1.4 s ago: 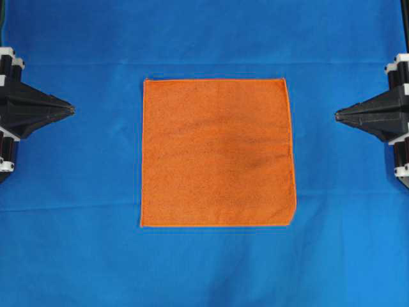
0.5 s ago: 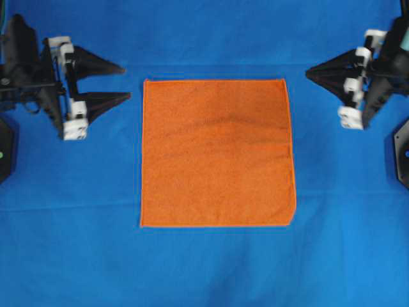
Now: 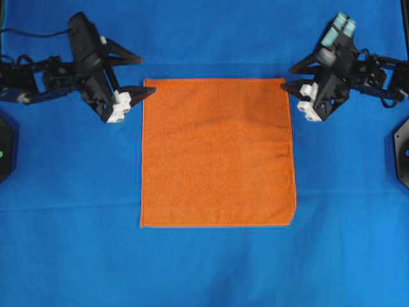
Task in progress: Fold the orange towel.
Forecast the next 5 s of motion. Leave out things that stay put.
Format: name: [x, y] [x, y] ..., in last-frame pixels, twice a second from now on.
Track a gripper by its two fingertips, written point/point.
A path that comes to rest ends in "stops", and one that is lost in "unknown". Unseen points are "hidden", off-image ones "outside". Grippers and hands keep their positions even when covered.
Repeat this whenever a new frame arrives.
orange towel: [218, 153] [218, 153] [218, 152] [218, 155] [218, 166] [218, 185] [217, 189] stops
robot's left gripper: [143, 59]/[158, 93] [150, 70]/[160, 91] [153, 82]/[154, 84] [154, 81]/[155, 83] [151, 135]/[151, 138] [145, 198]/[144, 201] [145, 215]/[145, 218] [147, 203]/[142, 233] [149, 174]/[144, 209] [152, 137]/[152, 170] [147, 139]/[148, 167]
robot's right gripper: [277, 94]/[292, 66] [270, 96]/[282, 75] [273, 89]/[278, 81] [273, 84]/[278, 75] [282, 127]/[285, 116] [290, 188]/[291, 177] [289, 212]/[289, 201] [289, 237]/[290, 205] [286, 212]/[287, 177] [283, 168]/[292, 136] [285, 168]/[294, 138]

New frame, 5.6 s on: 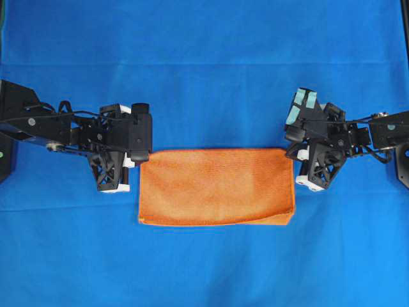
orange towel: [217, 187] [219, 177] [224, 160] [235, 139] [238, 115] [248, 108] [283, 106] [264, 111] [245, 113] [234, 115] [228, 117]
robot's left gripper: [148, 157]/[148, 160] [149, 151]/[149, 154] [148, 147]/[148, 150] [184, 179]/[184, 183] [239, 188]/[238, 192] [247, 188]/[246, 192] [290, 184]/[289, 188] [238, 181]/[238, 185] [210, 181]/[210, 184] [214, 172]/[209, 199] [202, 158]/[195, 195]
robot's right gripper: [286, 161]/[289, 150] [288, 152]/[291, 140] [295, 142]/[298, 129] [273, 84]/[279, 73] [237, 32]/[244, 21] [234, 29]/[241, 18] [285, 24]/[294, 13] [252, 29]/[259, 18] [222, 36]/[229, 25] [214, 44]/[224, 25] [225, 51]/[241, 20]

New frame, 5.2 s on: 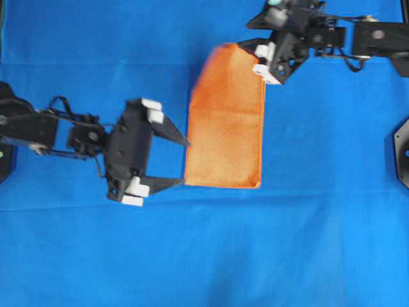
orange towel: [226, 118] [226, 115] [226, 115] [226, 115] [226, 115] [226, 116] [226, 111] [225, 105] [225, 99] [225, 110] [224, 128]
robot's left gripper: [192, 144]/[184, 183] [147, 105]/[145, 145] [135, 88]/[136, 128] [163, 46]/[172, 83] [201, 34]/[212, 63] [201, 45]/[205, 54] [202, 51]/[203, 53] [198, 37]/[200, 39] [198, 30]/[199, 32] [197, 52]/[198, 55] [190, 126]/[190, 129]
robot's right gripper: [234, 52]/[250, 20] [278, 81]/[291, 45] [286, 95]/[298, 60] [271, 64]/[288, 33] [250, 64]/[266, 39] [253, 64]/[262, 50] [253, 62]/[259, 53] [251, 48]/[257, 39] [250, 43]/[257, 34] [251, 65]/[256, 55] [252, 126]/[255, 114]

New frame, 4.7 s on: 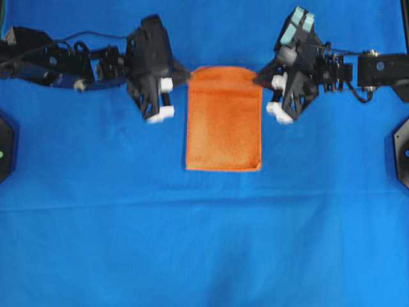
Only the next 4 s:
orange towel: [224, 119] [224, 133] [224, 136] stops
robot's left gripper: [193, 77]/[194, 80] [190, 145]/[190, 148] [188, 151]/[188, 154] [187, 145]/[184, 174] [165, 174]/[156, 206] [93, 125]/[84, 165] [46, 108]/[41, 146] [49, 113]/[46, 148] unknown
robot's right gripper: [251, 88]/[255, 77] [254, 143]/[256, 131] [250, 154]/[252, 143] [251, 177]/[255, 145] [270, 195]/[269, 159] [322, 156]/[323, 113] [352, 146]/[353, 104] [349, 147]/[351, 110] unknown

